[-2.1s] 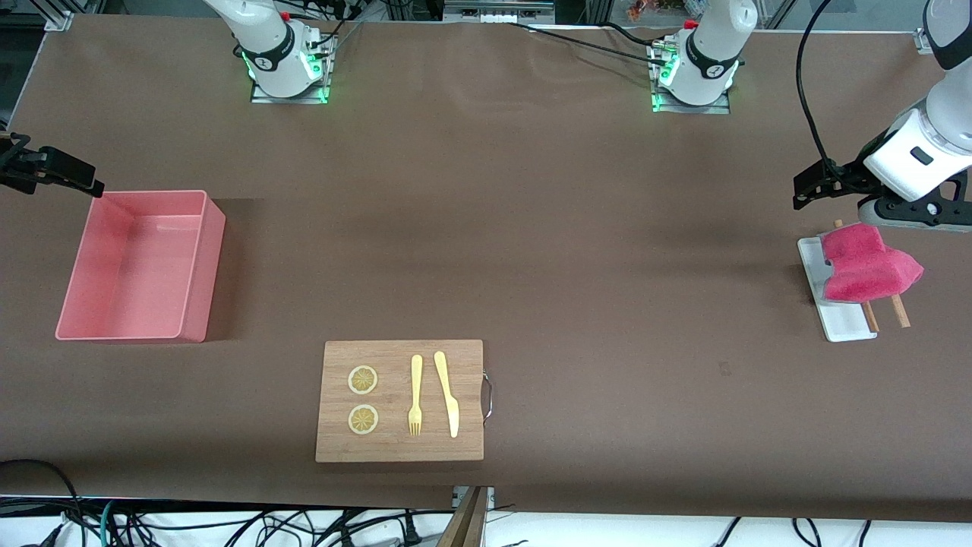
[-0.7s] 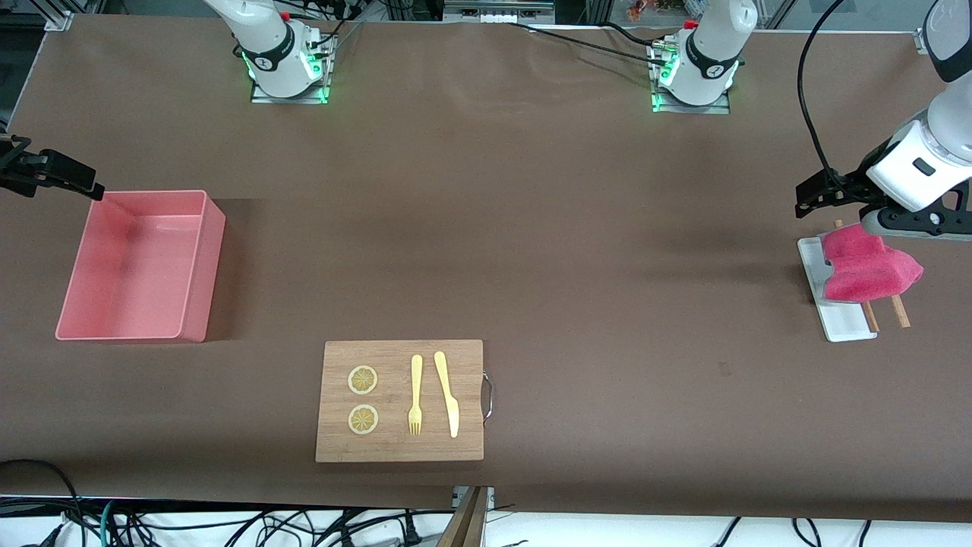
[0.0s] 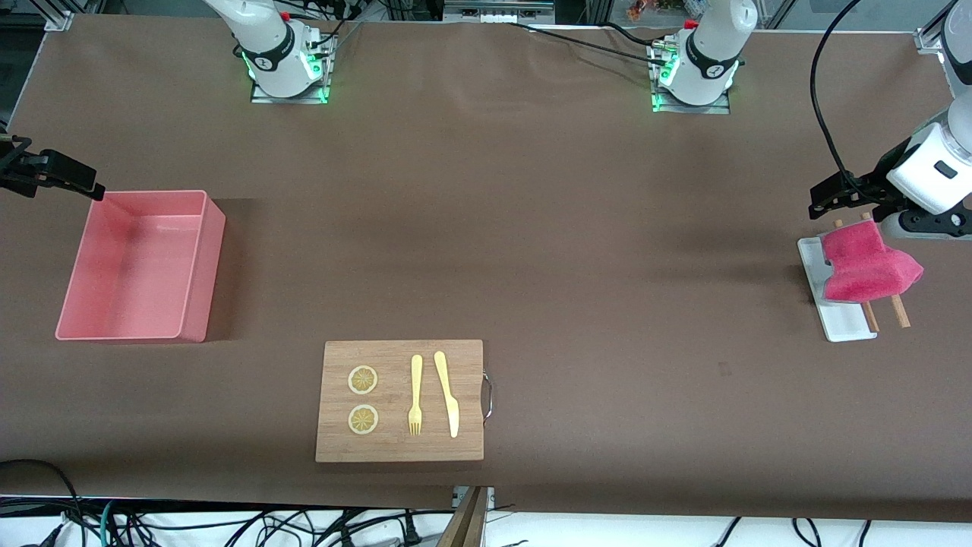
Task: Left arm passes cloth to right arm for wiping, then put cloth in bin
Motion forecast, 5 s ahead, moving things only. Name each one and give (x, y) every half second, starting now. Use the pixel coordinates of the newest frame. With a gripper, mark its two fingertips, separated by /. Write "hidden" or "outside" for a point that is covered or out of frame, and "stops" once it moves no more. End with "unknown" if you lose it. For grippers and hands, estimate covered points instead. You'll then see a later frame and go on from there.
robot's left gripper: (813, 213)/(872, 215) (836, 215)/(891, 212) (836, 247)/(888, 252) (850, 259)/(896, 284) (854, 262)/(887, 297) (867, 262)/(895, 300) (863, 255)/(888, 293) (861, 241)/(885, 278) (860, 251)/(878, 281) (870, 267)/(871, 270) (907, 247)/(907, 248)

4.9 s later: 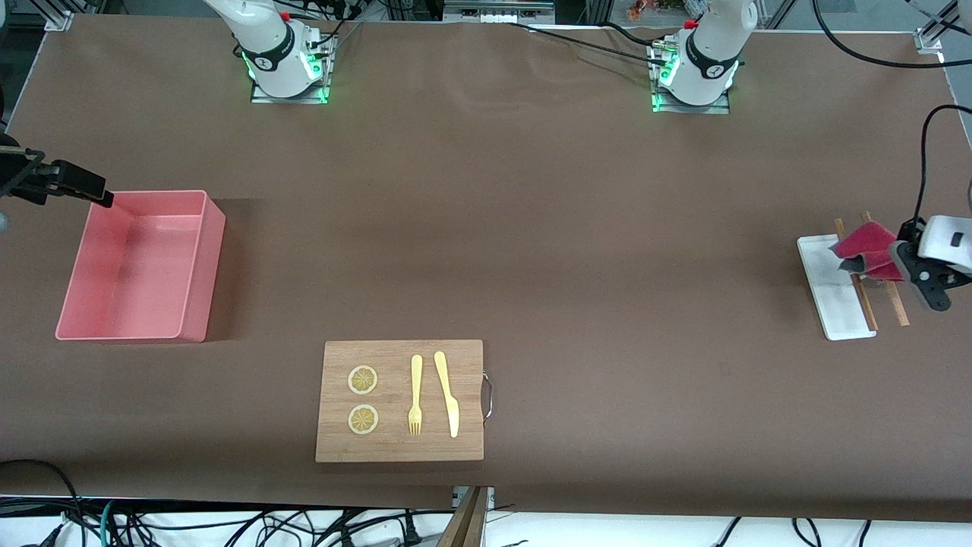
pink cloth: (870, 251) (886, 257) (728, 260) (549, 253) (437, 247) (380, 234) stops
robot's left gripper: (896, 253)/(897, 254) (913, 240)/(914, 241) (748, 238)/(749, 239) (551, 231)/(552, 231) (433, 224)/(434, 224) (364, 208)/(365, 208) stops
robot's right gripper: (47, 199)/(108, 202) (70, 211)/(130, 211) (94, 224)/(151, 226) (202, 241)/(250, 255) (280, 247)/(319, 273) (322, 245)/(356, 276) (326, 226)/(361, 258) (310, 212)/(345, 245) (298, 201)/(333, 236) (307, 196)/(342, 230) (322, 197)/(346, 224)

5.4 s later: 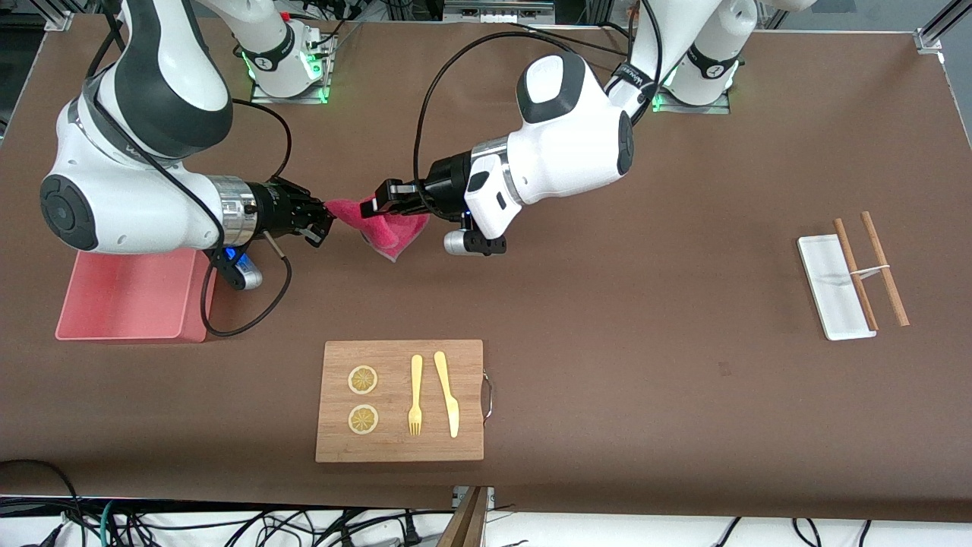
pink cloth: (384, 226) (386, 226) (383, 226) (378, 233) (364, 238) (350, 240) (395, 249) (440, 259) (428, 270) (357, 282) (290, 274)
robot's left gripper: (362, 210)/(363, 210) (364, 212)/(365, 212) (364, 212)/(365, 212) (363, 212)/(365, 212) (373, 226)/(402, 232) (535, 261)/(579, 275) (706, 234)/(747, 248) (749, 179)/(802, 184) (762, 193)/(815, 196) (773, 200)/(830, 203) (776, 198)/(836, 202)
robot's right gripper: (335, 209)/(337, 212) (340, 208)/(341, 209) (337, 209)/(338, 210) (325, 214)/(326, 215) (322, 212)/(323, 213) (332, 212)/(333, 213) (384, 228)/(385, 229) (437, 228)/(438, 228) (379, 255)/(380, 255) (298, 266)/(299, 267) (217, 270)/(218, 270)

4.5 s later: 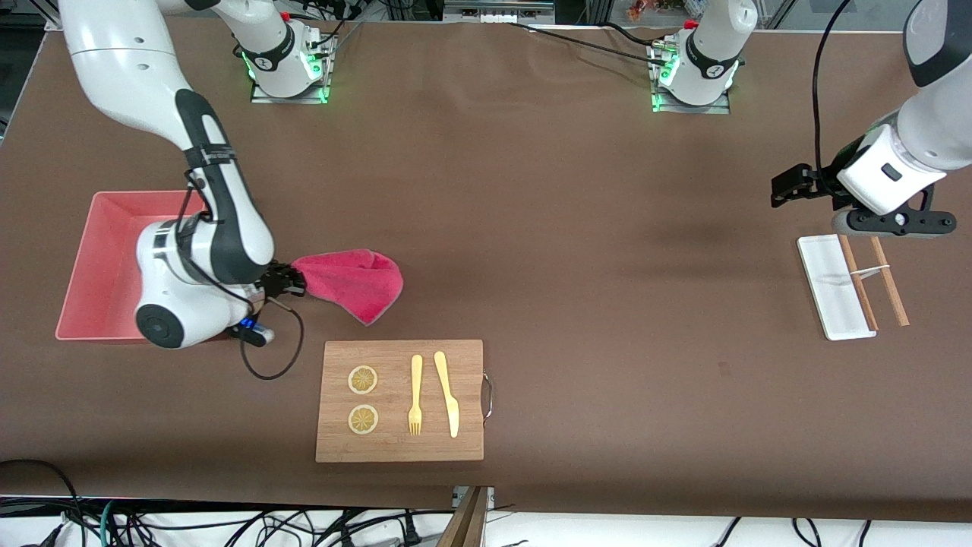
pink cloth: (354, 283) (288, 274) (312, 273) (340, 273) (368, 273) (416, 273) (426, 276) (374, 281) (328, 277) (269, 279) (198, 265)
robot's left gripper: (774, 201)/(831, 203) (776, 198)/(837, 202) (791, 198)/(854, 205) (795, 194)/(858, 203) stops
robot's right gripper: (295, 266)/(296, 267) (215, 270)/(216, 270) (197, 282)/(198, 282) (279, 276)/(280, 276) (361, 268)/(362, 269) (435, 262)/(435, 262) (411, 273)/(412, 274) (330, 272)/(331, 272) (271, 271)/(272, 271) (225, 262)/(226, 262) (143, 238)/(144, 238)

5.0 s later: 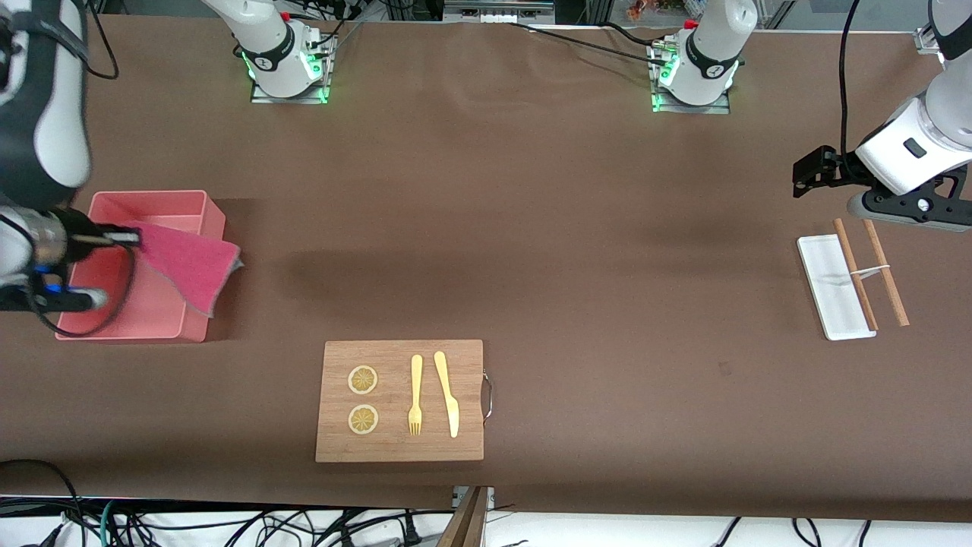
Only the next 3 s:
pink cloth: (193, 264) (106, 228) (116, 256) (155, 258) (155, 267) stops
robot's left gripper: (797, 191)/(860, 200) (798, 191)/(860, 200) (807, 194)/(869, 201) (816, 199)/(874, 205) (814, 199)/(873, 205) stops
robot's right gripper: (133, 233)/(134, 233) (28, 202)/(29, 202) (60, 233)/(61, 233) (113, 257)/(116, 257) (59, 257)/(93, 257) (42, 202)/(104, 196) (19, 181)/(89, 173)

